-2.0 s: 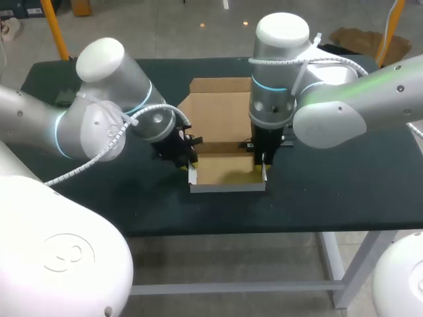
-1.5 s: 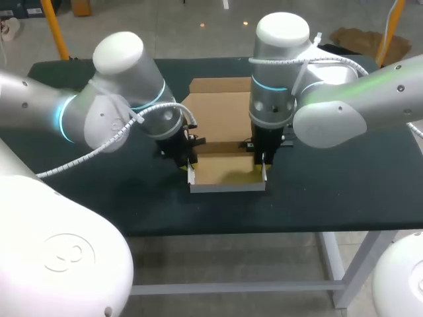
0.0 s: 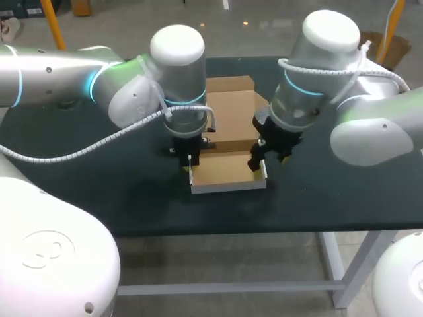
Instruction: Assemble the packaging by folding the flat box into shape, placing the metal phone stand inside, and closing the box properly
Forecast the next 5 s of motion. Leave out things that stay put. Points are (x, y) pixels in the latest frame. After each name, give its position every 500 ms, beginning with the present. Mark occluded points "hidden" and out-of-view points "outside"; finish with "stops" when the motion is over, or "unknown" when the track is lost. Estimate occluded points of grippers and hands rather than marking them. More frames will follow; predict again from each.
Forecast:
cardboard box: (224, 135) (223, 135) (222, 135) (215, 135) (213, 135) stops
robot's left gripper: (190, 166) (189, 166) (188, 166) (181, 166) (179, 166) (178, 166) (176, 166) (176, 164) (177, 161) (164, 163) (143, 166)
robot's right gripper: (269, 163) (279, 163) (287, 158) (305, 167) (306, 169) (303, 169) (301, 168) (300, 168) (302, 167) (304, 163) (310, 162)

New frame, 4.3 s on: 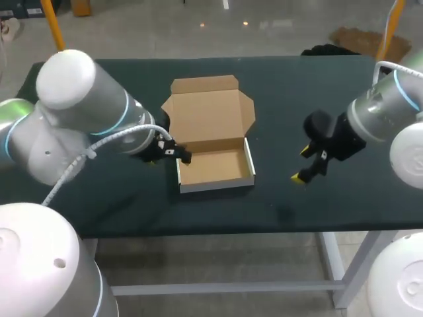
robot's left gripper: (170, 160) (152, 166) (129, 165) (112, 164) (100, 161) (100, 162) (97, 163) (96, 163) (92, 162) (87, 157) (88, 156)
robot's right gripper: (303, 165) (307, 162) (317, 159) (335, 163) (352, 167) (361, 165) (362, 160) stops

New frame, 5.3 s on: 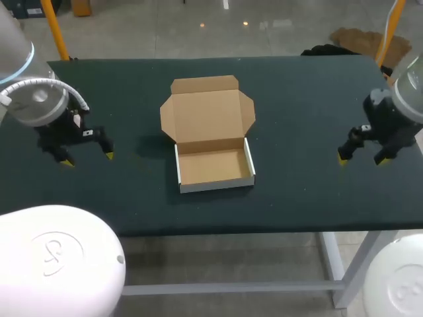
robot's left gripper: (89, 156) (84, 156) (74, 151) (65, 147) (63, 139) (61, 132) (57, 129) (56, 125) (57, 121) (58, 118) (58, 114)

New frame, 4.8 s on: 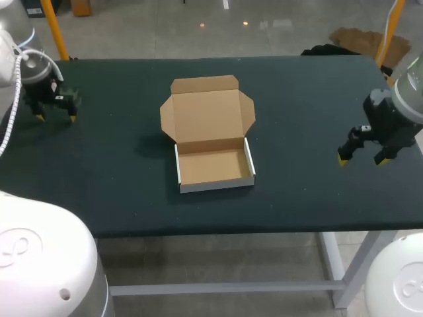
robot's left gripper: (58, 115) (58, 111) (59, 107) (61, 105) (62, 103) (64, 101) (64, 99) (65, 97) (65, 96) (65, 95) (65, 90)

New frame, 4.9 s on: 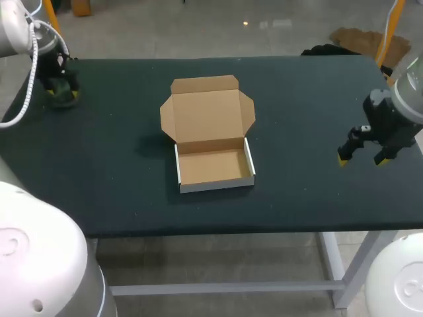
dark metal phone stand: (63, 96) (66, 96) (67, 98) (67, 109) (71, 120) (82, 130) (97, 144) (127, 149) (160, 154) (182, 156) (199, 157)
robot's left gripper: (64, 91) (68, 92) (70, 98) (69, 107) (74, 116) (85, 124) (100, 137) (128, 142) (162, 146) (183, 149) (201, 150)
robot's right gripper: (362, 160) (350, 159) (349, 175) (337, 174) (334, 173) stops

